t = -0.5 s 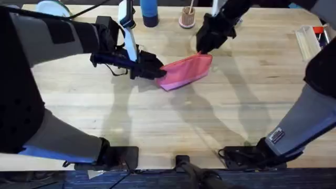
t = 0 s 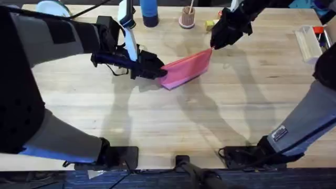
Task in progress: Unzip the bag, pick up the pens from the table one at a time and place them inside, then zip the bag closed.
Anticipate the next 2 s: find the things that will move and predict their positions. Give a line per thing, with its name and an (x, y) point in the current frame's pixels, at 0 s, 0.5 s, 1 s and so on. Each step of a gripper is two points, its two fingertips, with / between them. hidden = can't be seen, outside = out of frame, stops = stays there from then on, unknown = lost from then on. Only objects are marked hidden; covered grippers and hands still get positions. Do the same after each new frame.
robot's right gripper: (215, 45)/(215, 45) (227, 47)/(227, 47) (227, 49)/(227, 49) (226, 31)/(236, 28) (219, 32)/(243, 21)

